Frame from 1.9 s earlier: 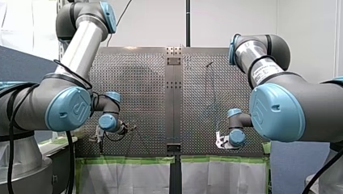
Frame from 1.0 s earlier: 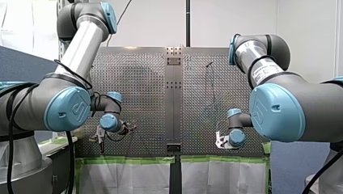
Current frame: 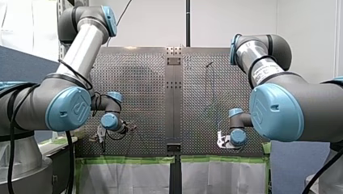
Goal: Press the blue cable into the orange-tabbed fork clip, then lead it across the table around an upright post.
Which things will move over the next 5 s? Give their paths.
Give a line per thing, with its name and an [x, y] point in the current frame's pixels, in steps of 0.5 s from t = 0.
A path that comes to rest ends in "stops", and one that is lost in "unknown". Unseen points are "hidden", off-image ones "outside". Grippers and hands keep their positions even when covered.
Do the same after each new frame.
robot's left gripper: [125, 129] [124, 128] [124, 131] [123, 129] [121, 129] [123, 122] [122, 126] [124, 129] stops

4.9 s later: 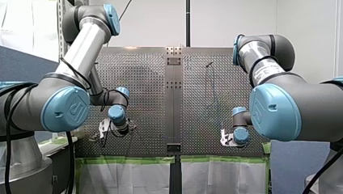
blue cable: [192, 114] [191, 114] [191, 114] [190, 113] [189, 111] [186, 106] [182, 100] [181, 98] [178, 97] [176, 97] [173, 98]
robot's left gripper: [125, 131] [125, 129] [118, 128] [121, 126] [123, 121] [125, 112] [124, 107] [122, 106] [116, 105] [109, 106] [104, 106]
robot's right gripper: [239, 143] [239, 143] [239, 143] [242, 143] [242, 143] [243, 143] [244, 143] stops

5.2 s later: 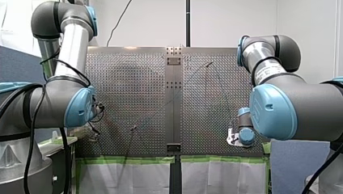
blue cable: [172, 99] [172, 99] [176, 100] [182, 105] [185, 107] stops
robot's left gripper: [101, 106] [99, 104] [108, 103] [119, 108] [119, 117] [116, 127] [120, 134] [127, 134] stops

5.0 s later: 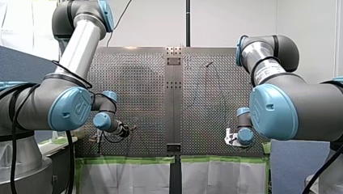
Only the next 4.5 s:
robot's left gripper: [128, 132] [126, 133] [130, 138] [133, 143] [137, 141] [148, 128] [152, 129] stops

